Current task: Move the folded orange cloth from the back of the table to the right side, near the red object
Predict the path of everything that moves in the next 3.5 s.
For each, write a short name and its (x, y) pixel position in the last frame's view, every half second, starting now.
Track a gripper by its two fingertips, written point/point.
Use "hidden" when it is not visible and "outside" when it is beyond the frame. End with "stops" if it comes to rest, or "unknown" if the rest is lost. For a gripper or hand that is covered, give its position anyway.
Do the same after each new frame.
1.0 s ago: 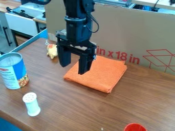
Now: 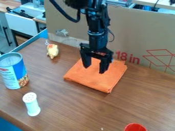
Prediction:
folded orange cloth: (97, 72) (97, 72) (99, 72) (117, 80) (140, 94) (149, 99) stops
black robot gripper: (86, 68)/(101, 73) (83, 70)/(98, 74) (84, 70)/(98, 75) (100, 77)/(114, 82) (121, 90)/(139, 97) (130, 91)/(149, 99) (131, 65)/(151, 75) (125, 57)/(147, 69)

